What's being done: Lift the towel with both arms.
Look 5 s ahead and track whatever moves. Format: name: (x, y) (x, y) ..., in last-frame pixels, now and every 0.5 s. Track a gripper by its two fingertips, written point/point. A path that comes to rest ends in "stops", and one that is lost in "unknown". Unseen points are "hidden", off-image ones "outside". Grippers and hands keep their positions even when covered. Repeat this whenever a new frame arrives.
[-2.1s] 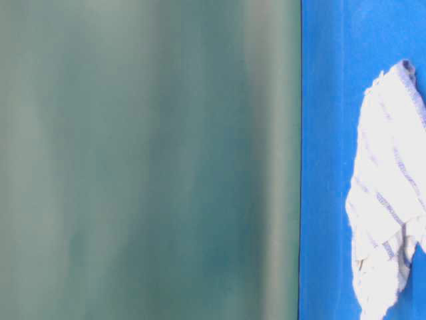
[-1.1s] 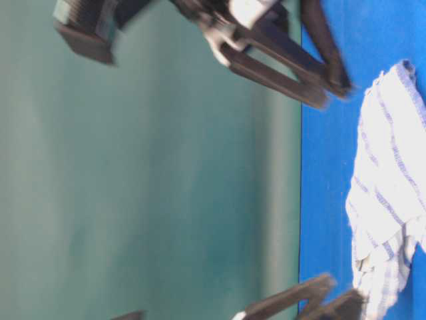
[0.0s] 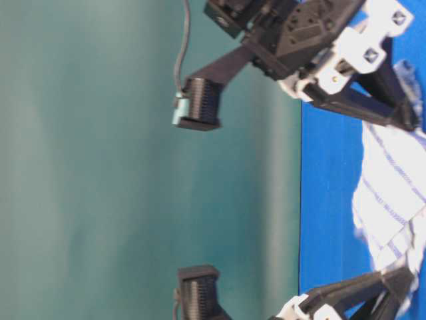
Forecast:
white towel with blue stripes: (395, 187) (214, 194) (71, 197) (25, 197) (177, 212) (371, 206) (398, 201) (398, 201) (398, 202) (389, 206) (307, 217)
right gripper: (411, 129)/(417, 124) (213, 132)/(219, 128) (85, 133)/(91, 131) outside outside (97, 119)/(104, 114) (265, 118)/(287, 109) (377, 118)/(390, 106) (425, 122)/(425, 112) (404, 130)/(405, 125) (230, 141)/(235, 137)
left gripper: (407, 270)/(411, 275) (203, 275)/(208, 280) (72, 279)/(77, 283) outside outside (102, 271)/(110, 276) (248, 289)/(266, 303) (355, 300)/(376, 314) (413, 305)/(425, 315) (402, 309)/(403, 314) (215, 304)/(219, 309)

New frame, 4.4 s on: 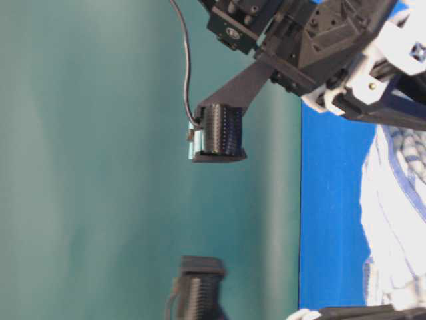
white towel with blue stripes: (398, 204) (328, 220) (169, 192) (151, 197) (186, 200) (231, 204) (335, 198) (387, 193) (387, 193) (390, 203) (387, 205)
right gripper: (425, 128)/(425, 123) (259, 142)/(264, 138) (41, 135)/(46, 131) outside outside outside (35, 123)/(43, 117) (151, 121)/(160, 113) (315, 128)/(338, 123) (395, 140)/(425, 143) (388, 145)/(422, 148)
left gripper: (425, 310)/(425, 315) (242, 305)/(247, 309) (35, 303)/(39, 309) outside outside outside (76, 265)/(85, 271) (189, 260)/(201, 272) (325, 267)/(353, 281) (410, 284)/(425, 304) (412, 280)/(422, 296)

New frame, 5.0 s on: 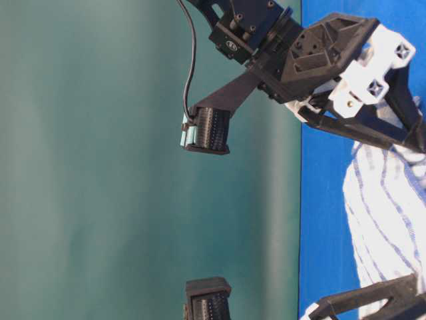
white towel with blue stripes: (389, 205) (318, 204) (247, 203) (140, 207) (39, 210) (62, 194) (87, 178) (380, 165) (390, 183) stops
right gripper: (391, 145)/(425, 148) (292, 145)/(315, 146) (192, 146)/(204, 143) outside outside outside outside (1, 115)/(8, 108) (109, 109)/(117, 102) (274, 94)/(291, 89) (408, 80)/(425, 76)
left gripper: (415, 279)/(425, 296) (298, 288)/(305, 300) (180, 298)/(185, 304) outside outside outside outside (11, 243)/(19, 251) (120, 235)/(129, 249) (274, 224)/(298, 238) (394, 216)/(425, 226)

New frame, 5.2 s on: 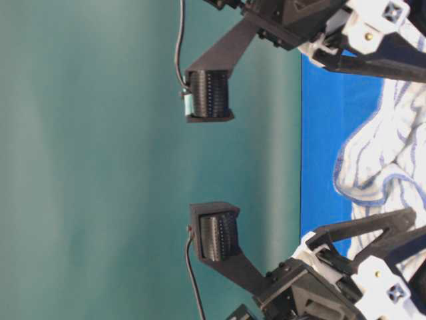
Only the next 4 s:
white towel with blue stripes: (390, 183) (390, 180) (391, 173) (272, 168) (67, 178) (20, 208) (159, 210) (299, 211) (383, 212)
right gripper: (425, 78)/(425, 75) (425, 80)/(425, 76) (422, 87)/(423, 82) (208, 102)/(214, 97) outside outside outside outside outside
left gripper: (413, 215)/(425, 228) (425, 206)/(425, 211) (399, 232)/(405, 238) (168, 245)/(173, 251) outside outside outside outside outside

